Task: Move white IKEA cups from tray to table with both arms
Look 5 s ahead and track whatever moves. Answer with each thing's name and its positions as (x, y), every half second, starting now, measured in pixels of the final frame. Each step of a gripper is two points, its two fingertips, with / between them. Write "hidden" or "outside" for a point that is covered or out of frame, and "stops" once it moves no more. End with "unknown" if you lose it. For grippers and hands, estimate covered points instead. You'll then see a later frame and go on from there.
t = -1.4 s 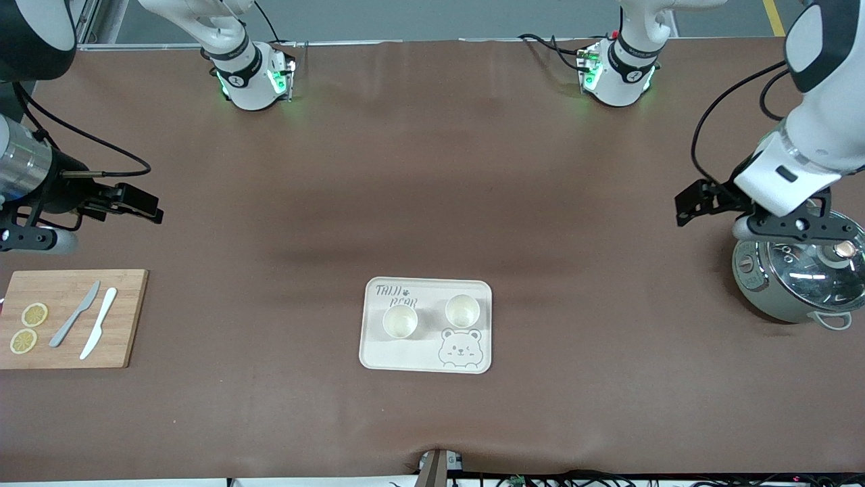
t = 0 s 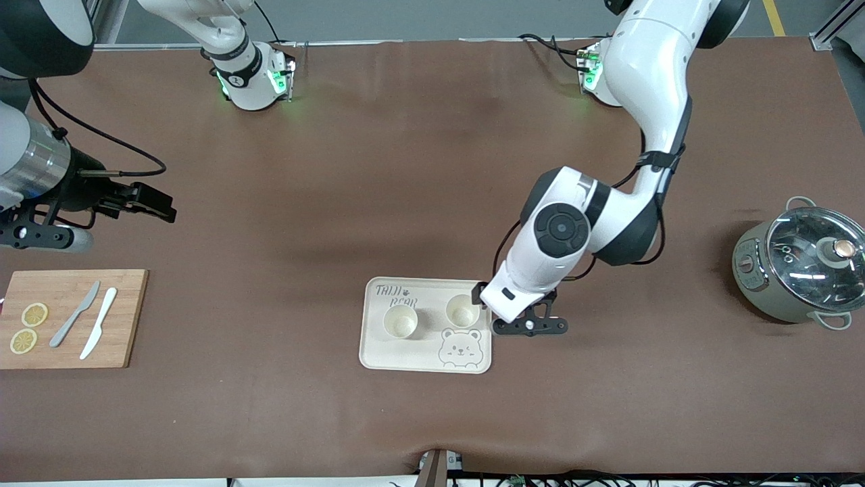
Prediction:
white cup: (462, 311) (462, 311) (462, 311) (462, 311) (462, 311) (462, 311) (454, 313) (458, 313) (465, 311) (494, 296) (560, 275)
robot's left gripper: (484, 305)/(526, 305) (463, 311)/(502, 310) (460, 314)/(499, 313) (459, 320)/(497, 319) (459, 321)/(496, 321) (461, 321)/(484, 319) (464, 316)/(466, 316) (465, 319)/(466, 319) (479, 312)/(481, 312) (509, 296)/(510, 296) (579, 274)/(581, 274)
robot's right gripper: (122, 214)/(173, 217) (123, 211)/(177, 215) (208, 221)/(258, 230) (293, 237)/(340, 250) (337, 259)/(381, 273) (355, 282)/(397, 295) (344, 303)/(385, 312) (341, 306)/(382, 309) (355, 308)/(393, 310) (359, 314)/(397, 316) (359, 316)/(396, 318)

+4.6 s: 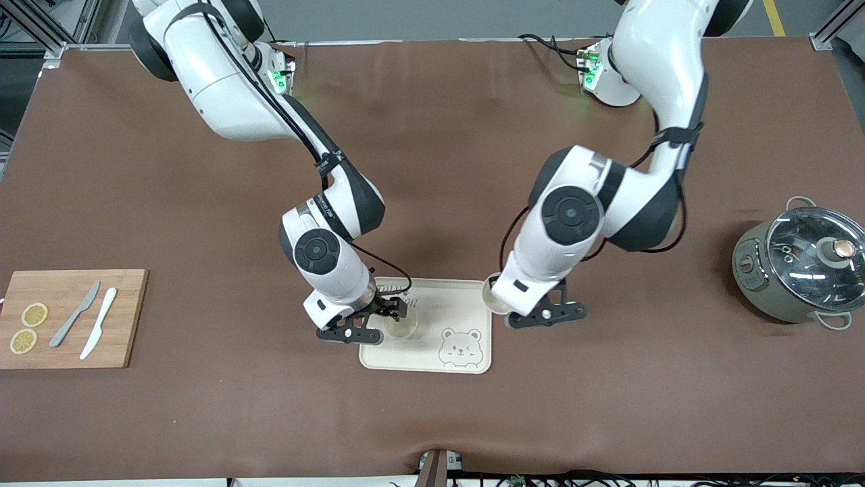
white cup: (400, 322) (400, 322) (400, 322) (400, 322) (400, 322) (400, 322) (396, 321) (393, 321) (392, 321) (388, 308) (353, 303)
white cup: (499, 294) (572, 272) (624, 258) (639, 246) (638, 232) (637, 227) (641, 224) (644, 223) (641, 230) (637, 236) (634, 239)
robot's left gripper: (515, 294)/(517, 294) (594, 271)/(596, 271) (641, 262)/(643, 262) (666, 242)/(667, 243) (652, 236)/(653, 237) (650, 232)/(652, 232) (656, 228)/(657, 228) (657, 227)/(659, 227) (654, 234)/(655, 234) (649, 241)/(650, 241) (646, 244)/(647, 244)
robot's right gripper: (359, 315)/(397, 317) (360, 317)/(397, 319) (362, 319)/(398, 321) (364, 320)/(400, 322) (366, 320)/(400, 322) (375, 322)/(392, 323) (382, 323)/(385, 323) (382, 324)/(383, 324) (381, 325)/(382, 325) (377, 310)/(379, 310) (343, 305)/(344, 305)

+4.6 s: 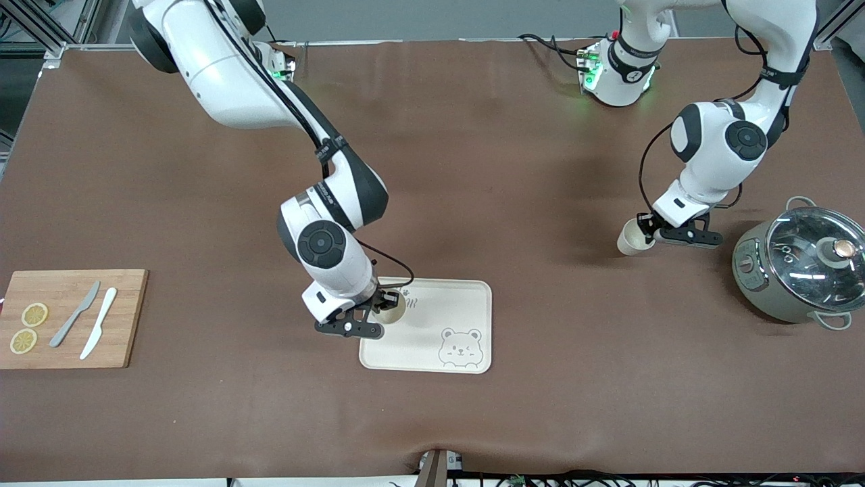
white cup: (388, 306) (343, 303) (287, 300) (256, 304) (226, 307) (216, 311) (223, 315) (228, 319) (229, 321) stops
robot's left gripper: (648, 241)/(649, 242) (645, 244)/(647, 244) (640, 248)/(641, 248) (634, 249)/(638, 250) (620, 248)/(648, 253) (618, 246)/(652, 253) (624, 247)/(658, 254) (627, 243)/(661, 251) (639, 231)/(676, 239) (656, 227)/(696, 234) (670, 240)/(713, 246)
robot's right gripper: (376, 308)/(377, 308) (328, 306)/(329, 306) (273, 304)/(275, 304) (234, 301)/(236, 301) (204, 310)/(205, 309) (202, 315)/(204, 314) (211, 319)/(213, 319) (217, 324)/(218, 324) (220, 327)/(222, 327) (221, 328)/(223, 328) (207, 328)/(234, 326)

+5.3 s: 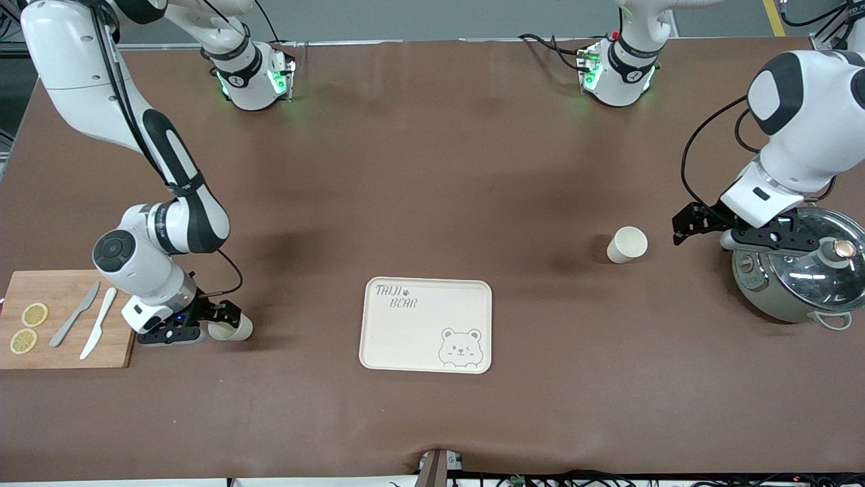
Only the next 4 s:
robot's left gripper: (677, 242)/(722, 248) (681, 237)/(729, 242) (699, 208)/(751, 213) (712, 203)/(768, 208) (700, 188)/(758, 195) (711, 178)/(770, 181) (736, 171)/(795, 172) stops
robot's right gripper: (199, 328)/(235, 325) (186, 317)/(224, 314) (154, 291)/(196, 287) (106, 261)/(155, 258) (54, 253)/(107, 249) (48, 250)/(102, 246) (78, 244)/(131, 244) (106, 240)/(158, 243) (111, 239)/(162, 242)

